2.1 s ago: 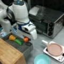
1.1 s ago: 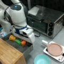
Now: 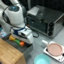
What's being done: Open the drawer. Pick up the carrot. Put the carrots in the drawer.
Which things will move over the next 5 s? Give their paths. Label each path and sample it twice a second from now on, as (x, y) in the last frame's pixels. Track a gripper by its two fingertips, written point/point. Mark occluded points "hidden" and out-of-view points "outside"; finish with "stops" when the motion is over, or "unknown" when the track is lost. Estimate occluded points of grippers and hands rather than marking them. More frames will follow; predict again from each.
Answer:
orange toy carrot: (22, 44) (22, 44) (24, 47) (26, 46) (25, 47) (24, 47) stops
gripper: (25, 44)/(22, 43) (25, 44)/(22, 43) (25, 45)/(22, 43) (27, 46)/(20, 43) (27, 46)/(19, 43) (23, 42)/(18, 38) (21, 36)/(20, 31) (22, 30)/(24, 25) (23, 29)/(25, 23) (25, 28)/(30, 22) (29, 27)/(34, 22)

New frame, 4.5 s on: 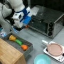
orange toy carrot: (24, 47) (24, 47) (24, 47) (24, 47) (24, 47) (24, 47) (24, 47) (24, 47) (24, 47) (24, 47) (24, 48)
gripper: (25, 28)/(30, 22) (29, 27)/(34, 22) (30, 31)/(36, 25) (29, 34)/(35, 28) (30, 35)/(36, 30) (30, 37)/(36, 31) (27, 37)/(33, 32) (26, 36)/(31, 31) (24, 38)/(30, 33) (23, 38)/(29, 33) (22, 39)/(29, 34)

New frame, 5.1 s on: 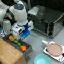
orange toy carrot: (23, 48) (23, 49) (22, 50) (20, 51) (19, 52) (19, 52) (19, 52) (19, 52) stops
gray drawer: (17, 46) (16, 47) (15, 47) (13, 49) (12, 49) (12, 49) (12, 50) (12, 50) stops
yellow toy pepper: (12, 38) (11, 39) (10, 39) (8, 40) (8, 41) (8, 41) (7, 41) stops
green toy cucumber: (18, 43) (17, 43) (16, 44) (15, 45) (14, 46) (14, 46) (13, 46) (13, 46) stops
gripper: (22, 39)/(28, 34) (21, 40)/(28, 35) (21, 40)/(27, 35) (19, 41)/(26, 36) (18, 42)/(25, 37) (18, 42)/(25, 37) (18, 42)/(25, 37) (18, 43)/(24, 37) (17, 43)/(24, 38) (20, 41)/(26, 36) (26, 36)/(31, 30)

